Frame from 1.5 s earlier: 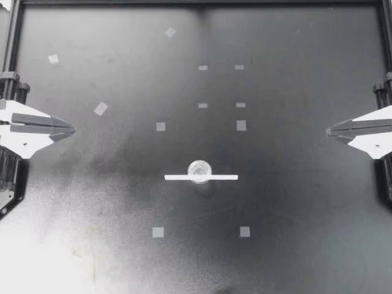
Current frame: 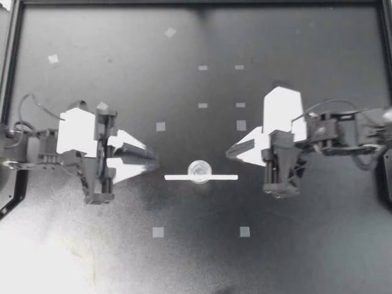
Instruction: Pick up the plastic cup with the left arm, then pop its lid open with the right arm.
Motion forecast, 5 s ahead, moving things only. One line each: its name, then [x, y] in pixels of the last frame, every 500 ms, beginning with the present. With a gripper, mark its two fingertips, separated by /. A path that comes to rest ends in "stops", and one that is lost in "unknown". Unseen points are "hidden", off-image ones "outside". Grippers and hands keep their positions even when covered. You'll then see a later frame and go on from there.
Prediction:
clear plastic cup with lid: [200, 172] [200, 172] [200, 172] [200, 172] [200, 172] [200, 172] [201, 172] [203, 173] [204, 173] [202, 174] [196, 158]
robot's left gripper: [151, 150]/[151, 167] [160, 153]/[161, 177] [170, 155]/[171, 186] [178, 157]/[180, 188] [183, 157]/[185, 188] [188, 158]/[191, 188] [195, 158]/[197, 188] [195, 158]/[197, 188] [195, 159]/[197, 188] [198, 166]/[199, 179] [190, 147]/[191, 162]
robot's right gripper: [233, 151]/[233, 151] [224, 160]/[224, 160] [222, 166]/[222, 166] [213, 167]/[213, 167] [212, 168]/[212, 168] [209, 170]/[209, 170] [209, 170]/[209, 170] [214, 172]/[214, 172] [214, 173]/[214, 173] [214, 172]/[214, 172] [229, 167]/[238, 149]

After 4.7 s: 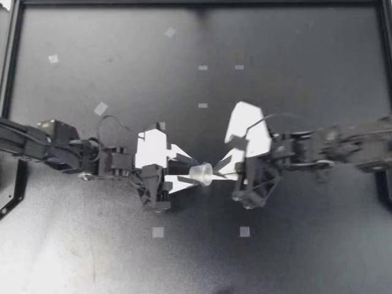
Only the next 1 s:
clear plastic cup with lid: [201, 174] [191, 143] [189, 135]
robot's left gripper: [194, 165]/[195, 179] [181, 131]/[183, 147] [179, 127]/[181, 143]
robot's right gripper: [217, 169]/[218, 168] [237, 153]/[240, 144] [215, 150]/[207, 143]

